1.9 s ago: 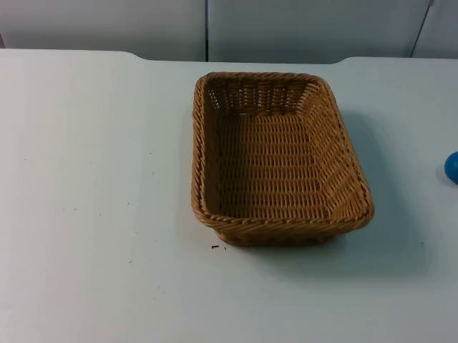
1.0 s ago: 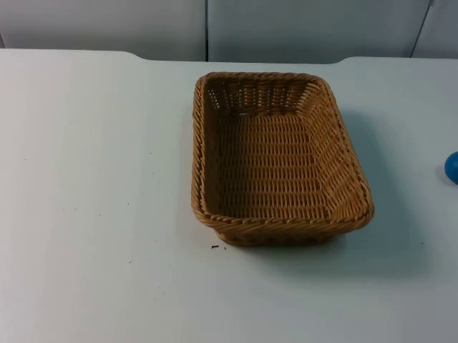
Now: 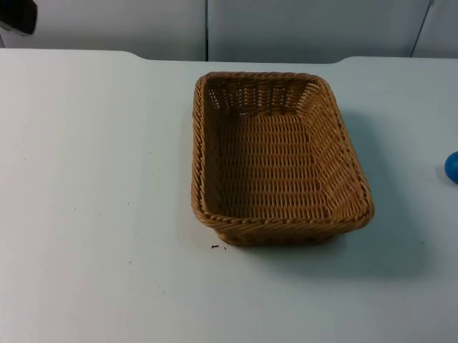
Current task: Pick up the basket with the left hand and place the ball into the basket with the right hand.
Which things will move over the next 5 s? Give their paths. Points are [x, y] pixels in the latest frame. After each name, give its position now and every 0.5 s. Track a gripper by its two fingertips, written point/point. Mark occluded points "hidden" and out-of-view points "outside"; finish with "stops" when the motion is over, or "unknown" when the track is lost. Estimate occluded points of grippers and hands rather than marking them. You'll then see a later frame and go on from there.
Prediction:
brown wicker basket: [278, 159] [278, 159] [278, 159] [278, 159] [278, 159] [278, 159] [277, 153] [279, 122] [281, 92] [270, 92] [268, 89]
robot's left gripper: outside/[19, 21] [15, 48]/[84, 28] [86, 84]/[149, 70] [142, 123]/[198, 112] [168, 143]/[221, 132] [194, 159]/[238, 150] [213, 156]/[223, 153] [215, 155]/[222, 152] [216, 85]/[223, 81] [203, 80]/[211, 76] [201, 76]/[209, 73]

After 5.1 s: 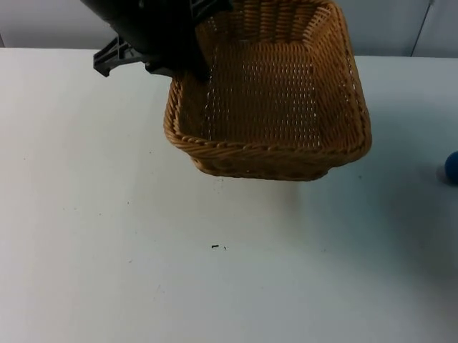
brown wicker basket: [268, 88] [266, 89] [261, 98] [259, 101] stops
blue ball: [457, 168] [457, 168] [457, 168] hidden hidden hidden hidden hidden [306, 14] hidden hidden
robot's left gripper: [201, 76]/[209, 72] [199, 77]/[207, 73] [197, 86]/[204, 83] stops
robot's right gripper: outside outside outside [445, 177]/outside [444, 180]/outside [446, 174]/outside outside outside [285, 21]/[314, 16] [268, 85]/[295, 78] [258, 118]/[283, 111]

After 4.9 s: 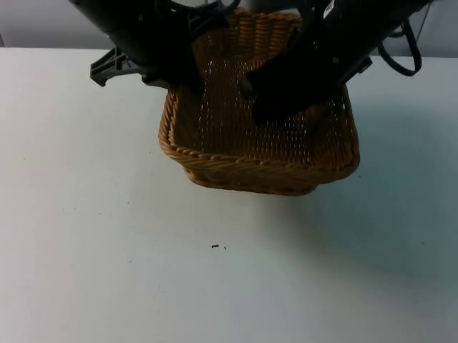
brown wicker basket: [260, 102] [259, 103] [260, 117] [261, 130] [261, 141] [258, 148] [257, 152] stops
blue ball: hidden hidden hidden hidden [298, 139] [292, 129] stops
robot's left gripper: [196, 89]/[204, 85] [196, 88]/[203, 85] [196, 88]/[204, 85] [201, 92]/[208, 88] [198, 141]/[205, 137] [196, 141]/[203, 138] [179, 155]/[225, 135] [146, 27]/[203, 15] outside outside outside
robot's right gripper: [259, 114]/[284, 107] [256, 119]/[282, 111] [260, 70]/[300, 58] outside outside stops

